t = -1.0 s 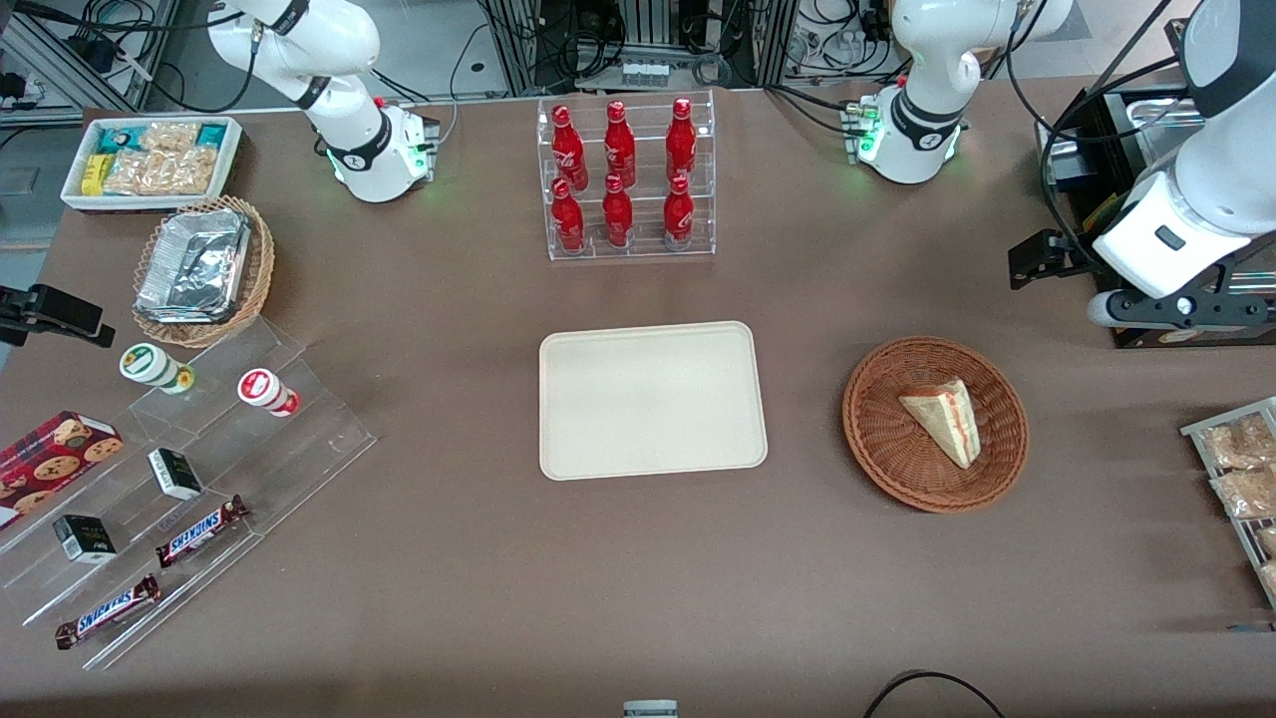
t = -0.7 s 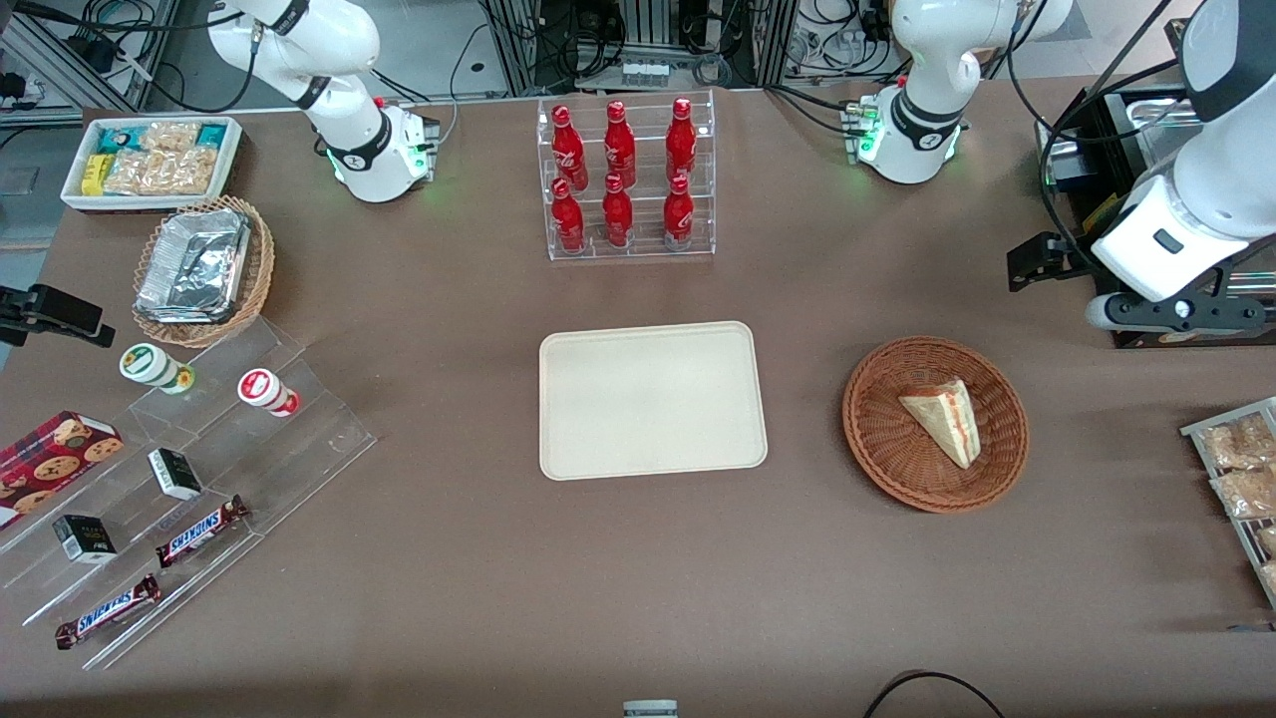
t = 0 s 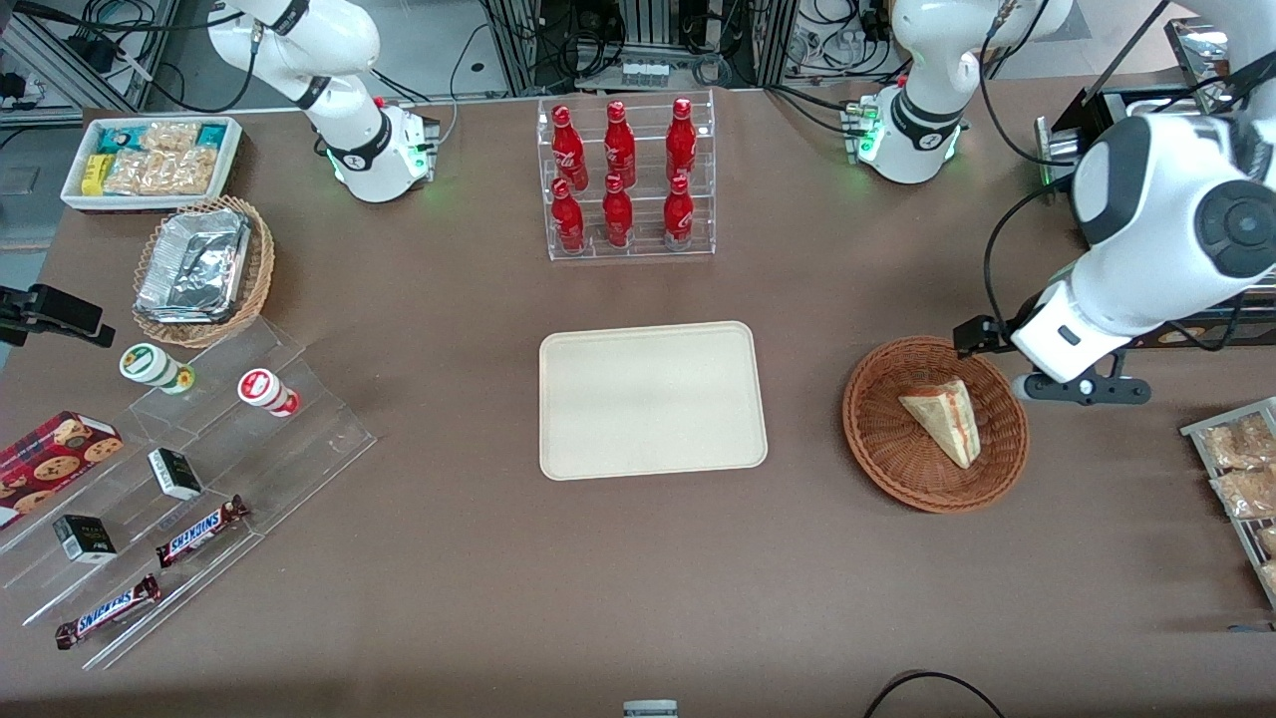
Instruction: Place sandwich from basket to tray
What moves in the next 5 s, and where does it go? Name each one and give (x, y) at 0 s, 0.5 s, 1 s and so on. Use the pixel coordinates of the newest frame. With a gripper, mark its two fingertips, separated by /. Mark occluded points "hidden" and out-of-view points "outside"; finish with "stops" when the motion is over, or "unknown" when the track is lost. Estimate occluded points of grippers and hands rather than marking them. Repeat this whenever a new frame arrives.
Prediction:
triangular sandwich: (945, 421) (945, 421) (945, 421) (945, 421) (945, 421) (945, 421) (946, 420) (911, 405) hidden (664, 403) (651, 401)
gripper: (963, 353)/(1031, 356) (933, 379)/(994, 381) (942, 403)/(988, 376) (935, 411)/(970, 375) (926, 413)/(962, 378) (930, 410)/(950, 392) (945, 403)/(953, 395) (887, 384)/(896, 379) (754, 384)/(763, 381) (654, 370)/(663, 367) (643, 375)/(652, 372)

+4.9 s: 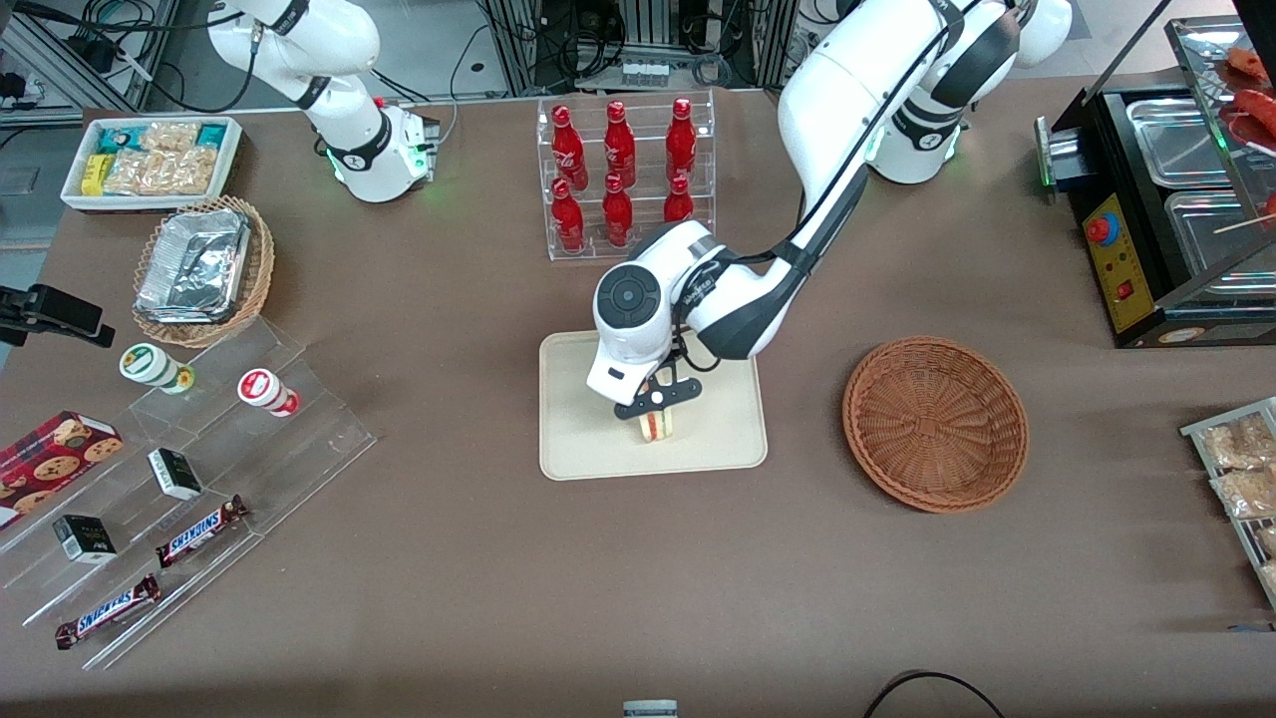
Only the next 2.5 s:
gripper: (642, 374)/(651, 371) (645, 380)/(653, 376) (643, 388)/(667, 378) (621, 382)/(674, 359) (677, 365)/(742, 351) (849, 384)/(921, 387)

